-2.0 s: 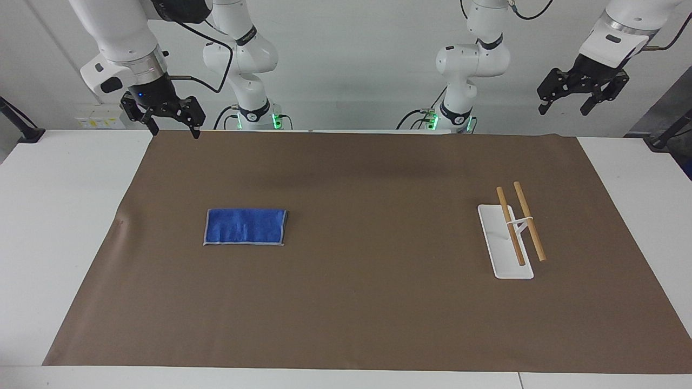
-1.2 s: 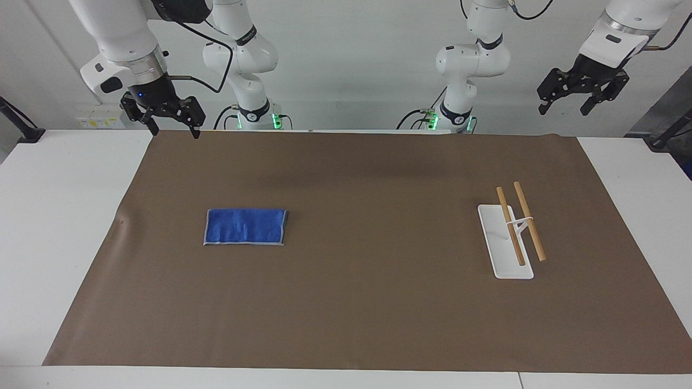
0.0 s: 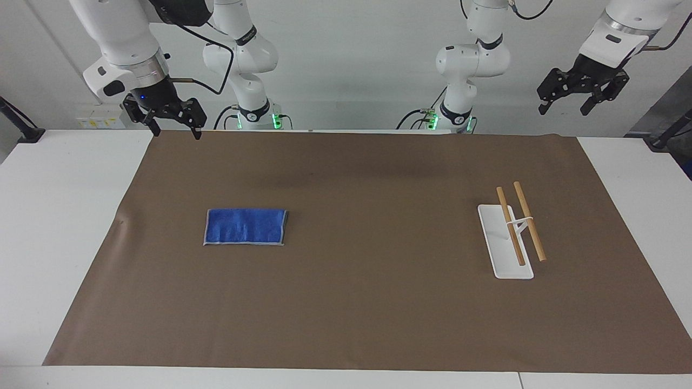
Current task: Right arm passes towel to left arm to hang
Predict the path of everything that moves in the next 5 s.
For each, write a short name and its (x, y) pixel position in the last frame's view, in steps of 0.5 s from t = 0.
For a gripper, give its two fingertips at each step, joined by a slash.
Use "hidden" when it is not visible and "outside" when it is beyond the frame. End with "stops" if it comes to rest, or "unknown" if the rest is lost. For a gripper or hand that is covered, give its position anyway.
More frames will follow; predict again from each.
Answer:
robot's right gripper: (159, 133)/(197, 136) (159, 133)/(197, 136) (158, 132)/(196, 135) (159, 140)/(198, 143) (191, 181)/(226, 181) (213, 208)/(244, 207) (227, 226)/(257, 224) (230, 229)/(259, 228) stops

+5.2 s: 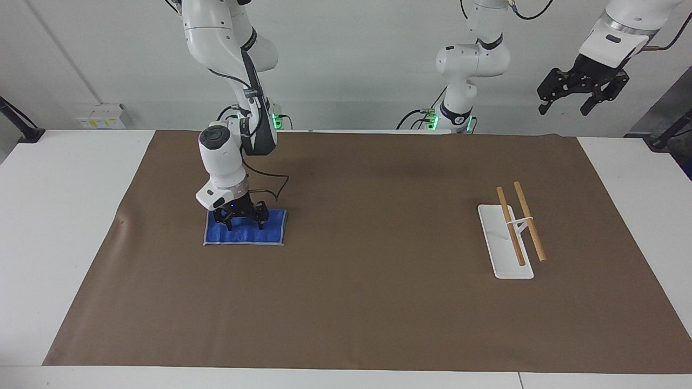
blue towel: (245, 227) (245, 227) (246, 230) (253, 231) (279, 224) (307, 198) (343, 171) (369, 160) (372, 163) (375, 169) (391, 159)
robot's left gripper: (544, 112)/(583, 112) (544, 112)/(583, 112) (544, 112)/(583, 112) (544, 112)/(583, 112) (544, 112)/(583, 112) (543, 112)/(583, 112) (529, 113)/(568, 114) (482, 125)/(508, 124) (438, 123)/(453, 121) (405, 126)/(410, 125) (403, 147)/(404, 145)
robot's right gripper: (232, 229)/(260, 228) (233, 230)/(260, 229) (242, 232)/(252, 231) (251, 230)/(252, 230) (270, 219)/(272, 218) (300, 189)/(301, 189) (334, 165)/(335, 164) (361, 158)/(362, 157) (367, 164)/(368, 163) (382, 155)/(382, 154) (382, 155)/(383, 154)

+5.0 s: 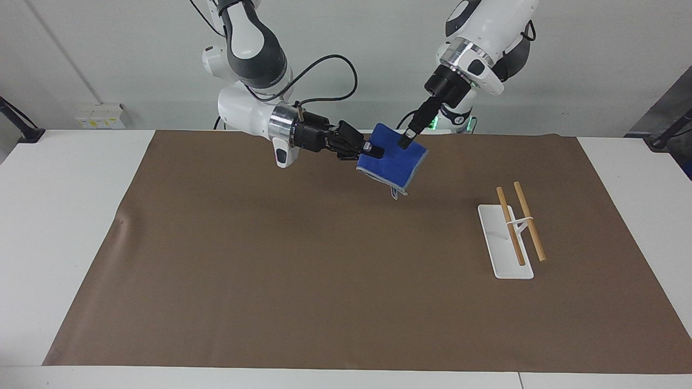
blue towel: (391, 159) (391, 159) (391, 158) (392, 158) (392, 158) (407, 177) (448, 197) (482, 206) (511, 212) (529, 214) (530, 216)
robot's left gripper: (403, 147)/(404, 145) (401, 152)/(401, 152) (399, 157)/(399, 157) (400, 161)/(400, 161) (400, 162)/(400, 162) (408, 172)/(408, 171) (451, 193)/(451, 193) (492, 206)/(492, 206) (527, 211)/(526, 211) (555, 213)/(555, 213) (565, 216)/(564, 216)
robot's right gripper: (382, 155)/(383, 154) (382, 155)/(383, 154) (382, 155)/(383, 154) (382, 155)/(382, 154) (369, 170)/(372, 155) (332, 197)/(348, 179) (286, 219)/(313, 206) (245, 220)/(280, 212) (205, 188)/(244, 186) (176, 149)/(213, 154) (155, 131)/(192, 136)

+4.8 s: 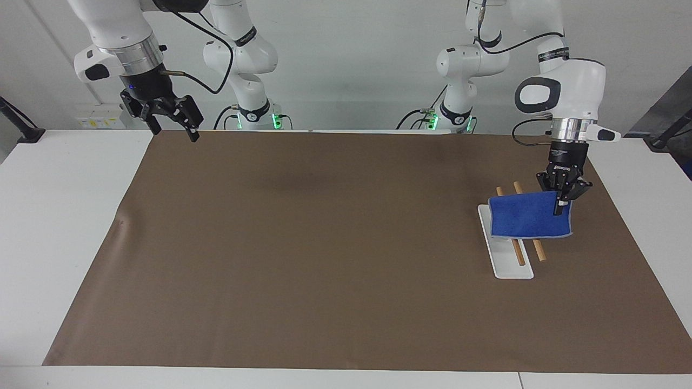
blue towel: (530, 216) (531, 216) (528, 218) (525, 221) (516, 224) stops
robot's left gripper: (560, 215)/(559, 215) (569, 216)/(568, 216) (580, 217)/(563, 213) (596, 214)/(566, 208) (610, 204)/(574, 194) (597, 197)/(567, 182) (525, 197)/(516, 180) (514, 187)/(531, 173) (515, 161)/(552, 158) (516, 144)/(556, 144) (514, 136)/(554, 139)

